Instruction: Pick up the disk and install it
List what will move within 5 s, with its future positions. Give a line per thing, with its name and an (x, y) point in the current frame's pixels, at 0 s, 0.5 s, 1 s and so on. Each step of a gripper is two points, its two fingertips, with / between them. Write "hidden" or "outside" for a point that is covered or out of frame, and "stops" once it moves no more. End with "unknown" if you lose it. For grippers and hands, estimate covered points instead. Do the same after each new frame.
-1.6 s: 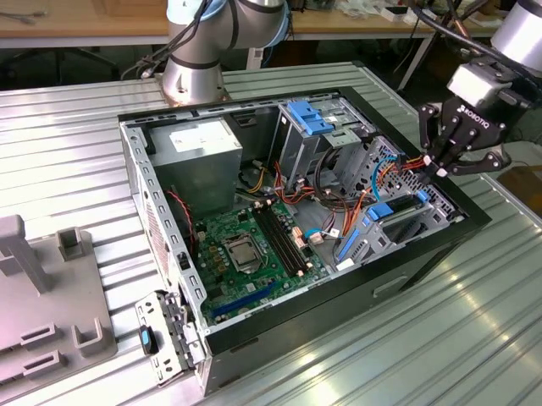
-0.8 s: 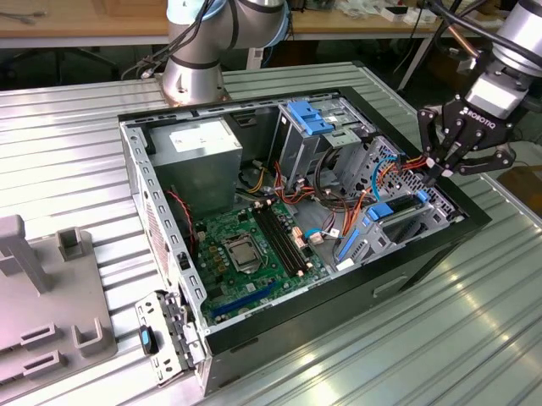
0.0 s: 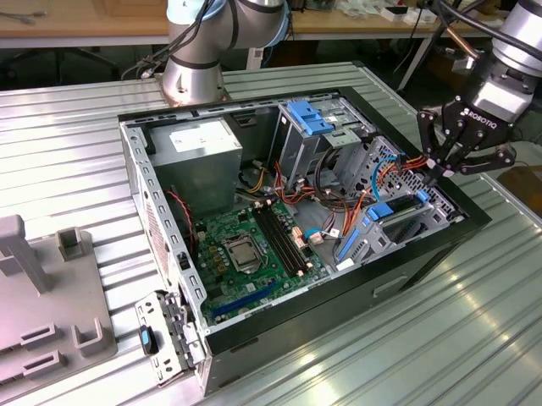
gripper: (431, 177)/(432, 178) (433, 175)/(433, 176) (433, 175)/(433, 175) (433, 175)/(433, 175) (429, 170)/(430, 171) (423, 163)/(423, 163) (422, 162)/(423, 163) (423, 163)/(423, 163) (423, 161)/(428, 162) (423, 160)/(433, 162) (423, 159)/(437, 161)

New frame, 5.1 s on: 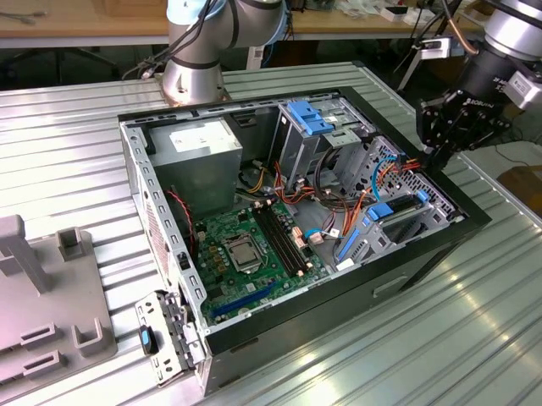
gripper: (423, 159)/(437, 160) (422, 156)/(436, 158) (422, 155)/(435, 156) (422, 156)/(434, 156) (422, 155)/(434, 154) (417, 149)/(429, 149) (419, 150)/(430, 149) (422, 153)/(433, 152) stops

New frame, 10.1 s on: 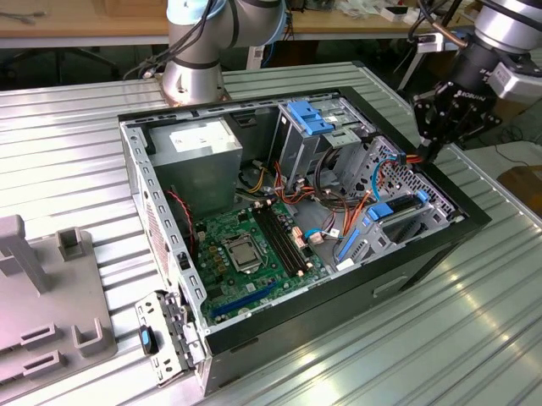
SATA power cable with black connector: (410, 160) (406, 160) (401, 162) (397, 164) stops
gripper: (422, 153)/(427, 153) (419, 154)/(423, 154) (414, 155)/(418, 156) (410, 156)/(415, 157) (410, 156)/(415, 158) stops

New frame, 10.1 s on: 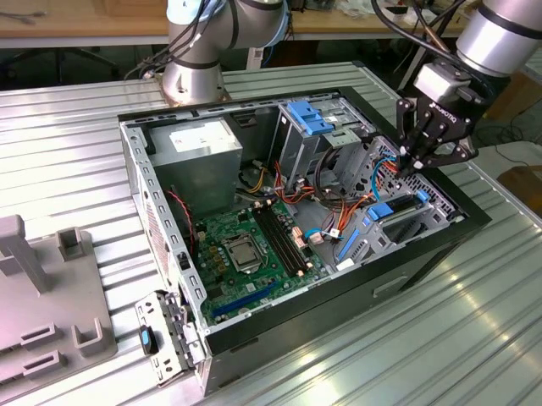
SATA power cable with black connector: (392, 168) (394, 171) (396, 173) (398, 176) (396, 176) (396, 177) (396, 179) stops
gripper: (405, 167)/(408, 170) (409, 171)/(412, 174) (414, 176)/(418, 179) (414, 178)/(417, 181) (413, 178)/(416, 182) (413, 180)/(416, 183) (411, 183)/(414, 186) (411, 185)/(414, 188) stops

